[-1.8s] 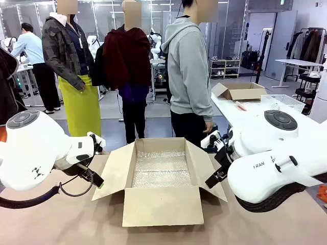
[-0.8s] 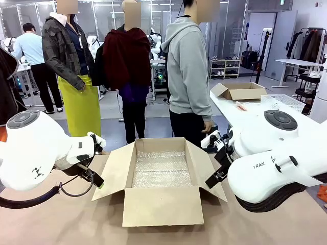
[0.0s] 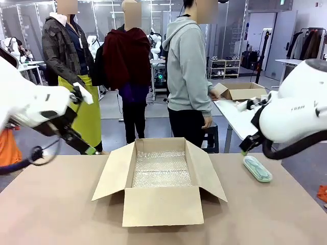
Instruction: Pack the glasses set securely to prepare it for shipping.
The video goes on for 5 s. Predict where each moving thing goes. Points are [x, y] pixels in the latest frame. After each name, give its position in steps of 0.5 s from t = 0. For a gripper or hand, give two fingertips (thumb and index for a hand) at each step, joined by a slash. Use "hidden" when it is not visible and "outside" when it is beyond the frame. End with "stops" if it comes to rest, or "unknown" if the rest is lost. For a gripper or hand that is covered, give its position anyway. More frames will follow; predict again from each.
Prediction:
green glasses case: [258, 169] [258, 169] [258, 169] [258, 169] [258, 169] [258, 169] [258, 169] [258, 169] [256, 157] [254, 149] [252, 147]
hand on the left: [209, 126]/[203, 128] [219, 114]/[213, 118] [225, 105]/[224, 109] [228, 100]/[231, 104] outside [237, 80]/[236, 84] [237, 77]/[237, 83] [231, 83]/[231, 89] [231, 89]/[230, 95] [232, 92]/[232, 97] [232, 91]/[233, 96]
hand on the right: [220, 96]/[219, 101] [238, 100]/[240, 106] outside outside outside [239, 77]/[237, 83] [227, 82]/[222, 86] outside outside outside [233, 88]/[238, 90]
robot's left gripper: [94, 153]/[81, 138] [67, 146]/[60, 128] stops
robot's right gripper: [262, 147]/[243, 154] [275, 151]/[255, 155] [273, 151]/[253, 154] [269, 155]/[250, 159] [267, 161]/[249, 163] [265, 165]/[247, 167] [262, 169]/[246, 170] [260, 171]/[250, 172] [260, 158]/[248, 160] [256, 149]/[244, 152] [256, 150]/[244, 152]

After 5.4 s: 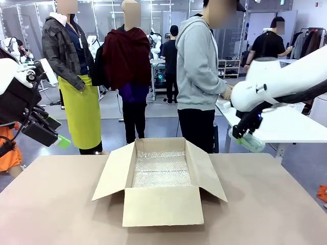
green glasses case: [247, 140] [213, 127] [184, 130] [172, 142] [163, 158] [162, 165] stops
hand on the left: [232, 91]/[232, 96] [228, 95]/[230, 99] [224, 99]/[226, 102] outside outside outside outside outside outside outside outside
hand on the right: [231, 87]/[235, 90] [235, 92]/[239, 96] [229, 98]/[233, 101] outside outside outside outside outside outside outside outside
robot's right gripper: [249, 140]/[239, 144] [211, 120]/[207, 128] [180, 130]/[181, 138] [164, 143]/[166, 151] [159, 160]/[159, 168] [160, 155]/[160, 167] [160, 153]/[160, 164] [160, 153]/[161, 165] [160, 153]/[161, 164] [169, 144]/[169, 156] [193, 131]/[188, 143]

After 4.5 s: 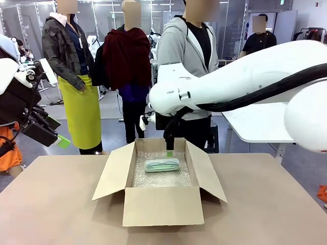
pink glasses case: hidden hidden hidden [226, 115] [234, 144] [245, 169] stops
hand on the left: outside outside outside [220, 112]/[223, 120] [226, 137]/[226, 147] [234, 160]/[231, 170] [219, 145]/[215, 150] [207, 134]/[203, 137] [220, 128]/[217, 131] [246, 117]/[244, 121] outside
hand on the right: outside outside outside [225, 104]/[228, 106] [220, 109]/[219, 113] [214, 110]/[212, 114] [220, 106]/[218, 110] [226, 103]/[224, 106] [230, 103]/[230, 107] [234, 106]/[237, 110] outside
robot's right gripper: [169, 144]/[169, 156] [193, 131]/[188, 143] [249, 141]/[237, 154] [294, 159]/[274, 166] [294, 159]/[273, 165] [295, 159]/[274, 166] [295, 153]/[281, 164] [278, 145]/[286, 162] [259, 148]/[265, 163] [250, 153]/[255, 166] [242, 158]/[247, 169]

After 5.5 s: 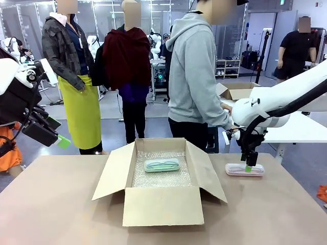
pink glasses case: [245, 170] [245, 170] [245, 170] [246, 167] [250, 156] [254, 150] [250, 147] [227, 140] [186, 137] [166, 153] [163, 164]
hand on the left: outside [231, 116]/[231, 121] outside outside outside outside outside outside [254, 94]/[255, 97] outside outside
hand on the right: [230, 109]/[232, 113] [228, 102]/[230, 105] [245, 97]/[248, 100] outside outside outside [237, 88]/[239, 92] outside [230, 84]/[233, 87] outside outside
robot's right gripper: [244, 162]/[248, 173] [243, 165]/[246, 176] [242, 170]/[245, 179] [243, 170]/[245, 177] [248, 157]/[251, 164] [251, 153]/[255, 160] [251, 153]/[255, 160] [225, 137]/[231, 145] [183, 138]/[187, 145] [162, 154]/[166, 161] [158, 168]/[162, 176]

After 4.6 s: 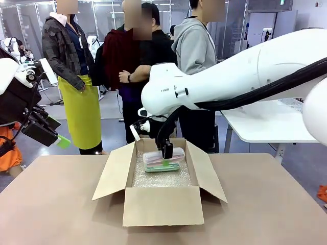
pink glasses case: [163, 157] [163, 165] [162, 174] [163, 179] stops
plain brown cardboard box: hidden hidden hidden hidden hidden hidden hidden hidden [251, 106] [248, 106] [244, 106]
hand on the left: outside outside [241, 47]/[242, 52] [242, 55]/[245, 58] outside outside outside outside [238, 101]/[240, 104] [242, 100]/[243, 104] [246, 99]/[245, 104]
robot's left gripper: [68, 145]/[60, 127] [68, 145]/[60, 127] [68, 145]/[60, 127] [68, 145]/[60, 127] [68, 145]/[60, 127] [68, 145]/[60, 127] [68, 145]/[60, 127] [69, 143]/[60, 128] [78, 131]/[68, 127] [89, 129]/[79, 130] [92, 129]/[83, 131]
robot's right gripper: [161, 158]/[165, 165] [158, 170]/[161, 178] [160, 175]/[163, 183] [161, 172]/[164, 183] [161, 170]/[164, 181] [161, 171]/[164, 182] [161, 171]/[164, 182] [162, 168]/[164, 179] [184, 141]/[182, 152] [234, 143]/[224, 153] [256, 152]/[243, 161]

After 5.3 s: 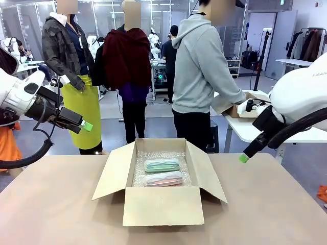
hand on the left: [245, 101]/[244, 106] [244, 101]/[243, 106] [242, 100]/[240, 105] [242, 100]/[240, 105] [246, 102]/[245, 108] [248, 109]/[251, 115] stops
robot's left gripper: [92, 130]/[82, 131] [92, 130]/[81, 131] [83, 126]/[74, 132] [86, 133]/[80, 146] [92, 151]/[86, 166] [104, 157]/[98, 173] [110, 160]/[105, 176] [114, 165]/[112, 175] [113, 162]/[113, 168] [112, 163]/[112, 163] [112, 162]/[112, 163]

